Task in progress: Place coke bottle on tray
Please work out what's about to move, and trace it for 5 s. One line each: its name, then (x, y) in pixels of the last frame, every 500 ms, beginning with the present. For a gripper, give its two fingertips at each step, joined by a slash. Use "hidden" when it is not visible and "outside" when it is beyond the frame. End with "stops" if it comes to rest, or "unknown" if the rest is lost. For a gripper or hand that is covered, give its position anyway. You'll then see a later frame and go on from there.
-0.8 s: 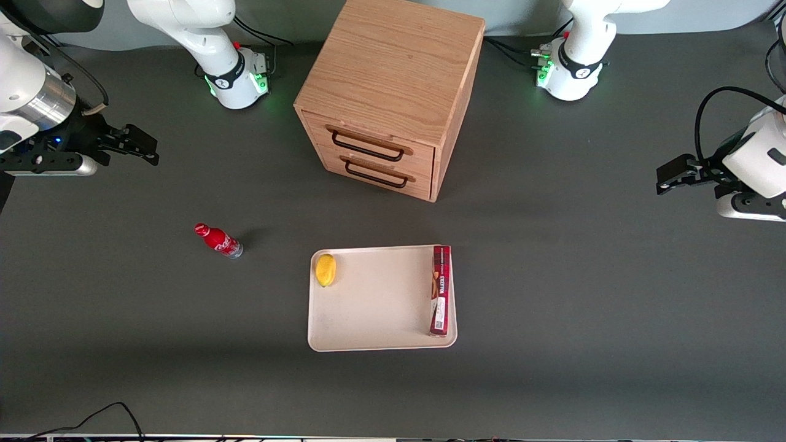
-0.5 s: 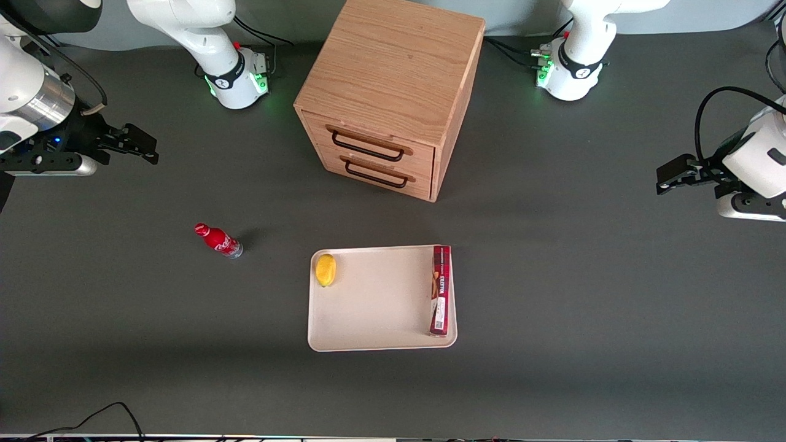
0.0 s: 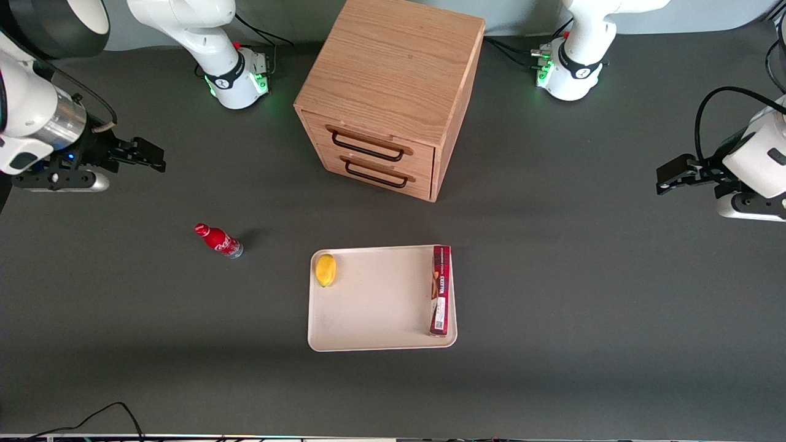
red coke bottle: (220, 241) (220, 241) (220, 241) (220, 241) (220, 241) (220, 241) (211, 235) (165, 204) (166, 216) (264, 269) (316, 307)
gripper: (121, 169)/(164, 169) (147, 201)/(186, 201) (168, 215)/(204, 215) (182, 220)/(213, 219) (189, 229)/(217, 228) (199, 230)/(210, 230) (188, 225)/(200, 224) (132, 190)/(147, 189) (134, 203)/(149, 205) (262, 254)/(276, 258) (299, 297)/(311, 301)

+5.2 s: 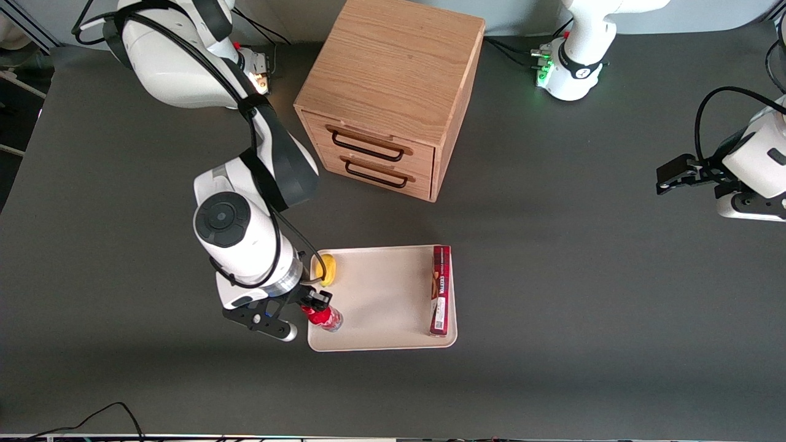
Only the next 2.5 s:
red coke bottle: (324, 317) (337, 327) stops
gripper: (307, 304)/(319, 308) (322, 314)/(334, 318) (325, 318)/(339, 322) (314, 313)/(349, 325) (301, 297)/(338, 310) (229, 252)/(272, 260)

